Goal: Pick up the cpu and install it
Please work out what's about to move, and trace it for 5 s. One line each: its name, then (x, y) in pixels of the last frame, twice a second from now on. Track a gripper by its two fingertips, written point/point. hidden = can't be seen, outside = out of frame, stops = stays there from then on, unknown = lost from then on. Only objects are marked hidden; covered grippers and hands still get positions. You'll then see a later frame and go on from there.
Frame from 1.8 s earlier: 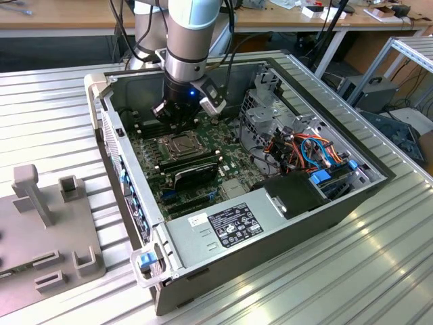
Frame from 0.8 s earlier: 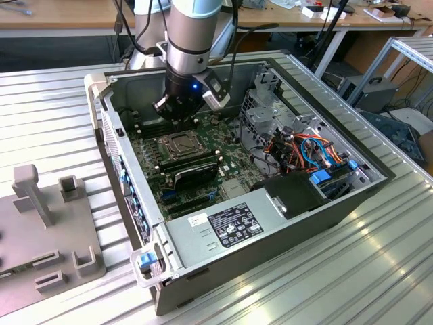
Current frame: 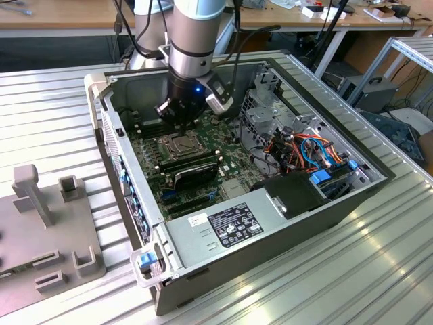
gripper: (181, 132)/(181, 132) (183, 135)/(183, 136) (184, 138)/(184, 138) (185, 136)/(184, 136) (185, 136)/(184, 136) (185, 136)/(184, 136) (185, 136)/(184, 136) (185, 134)/(185, 134) (186, 129)/(186, 129) (189, 134)/(189, 134) (192, 139)/(192, 140)

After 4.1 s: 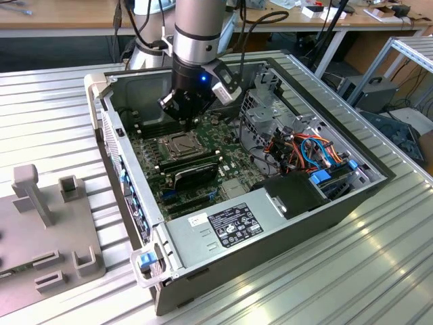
gripper: (186, 129)/(186, 129) (190, 135)/(190, 135) (192, 140)/(192, 140) (183, 144)/(183, 144) (180, 146)/(179, 146) (177, 150)/(177, 150) (176, 152)/(176, 152) (175, 153)/(175, 153) stops

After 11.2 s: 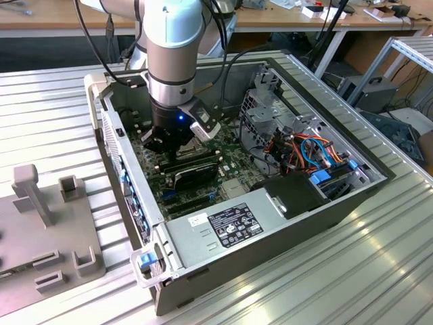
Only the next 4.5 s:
gripper: (171, 158)/(171, 158) (171, 158)/(171, 158) (172, 157)/(171, 157) (172, 153)/(172, 153) (173, 150)/(173, 150) (173, 149)/(173, 150) (174, 149)/(174, 149) (174, 149)/(174, 149) (181, 147)/(180, 147) (189, 144)/(188, 144)

